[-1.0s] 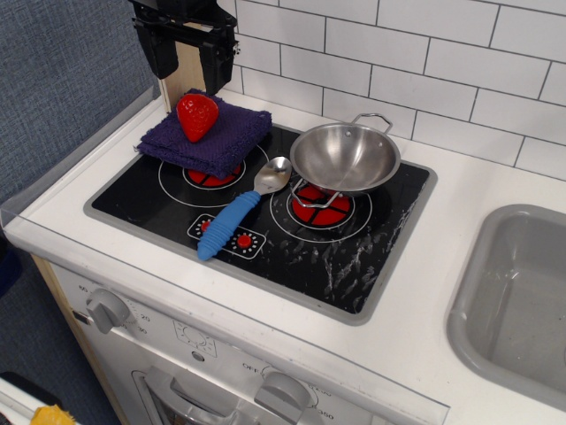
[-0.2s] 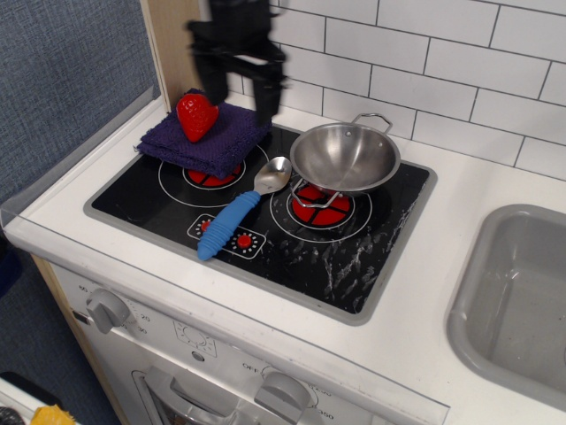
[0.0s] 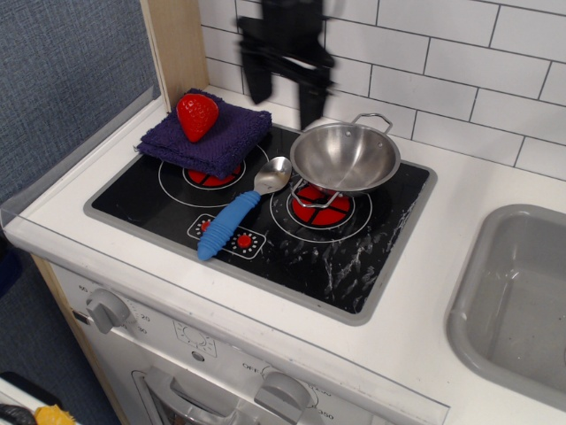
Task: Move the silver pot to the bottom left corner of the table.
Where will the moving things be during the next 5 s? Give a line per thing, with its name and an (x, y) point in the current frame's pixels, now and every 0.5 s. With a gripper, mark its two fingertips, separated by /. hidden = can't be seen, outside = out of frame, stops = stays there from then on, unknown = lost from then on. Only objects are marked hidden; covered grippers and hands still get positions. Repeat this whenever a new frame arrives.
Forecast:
silver pot: (344, 160) (344, 160) (344, 160) (341, 158) (338, 151) (305, 103) (172, 127) (136, 164) (100, 202) (104, 204) (108, 204)
black gripper: (259, 104)/(309, 127) (331, 146)/(376, 178) (346, 178)/(395, 211) (356, 180)/(386, 203) (363, 169)/(378, 184) (335, 110)/(345, 118) (203, 130)/(214, 135) (166, 167)/(179, 175) (129, 205)/(143, 215) (134, 210)/(166, 225) (150, 182)/(199, 208)

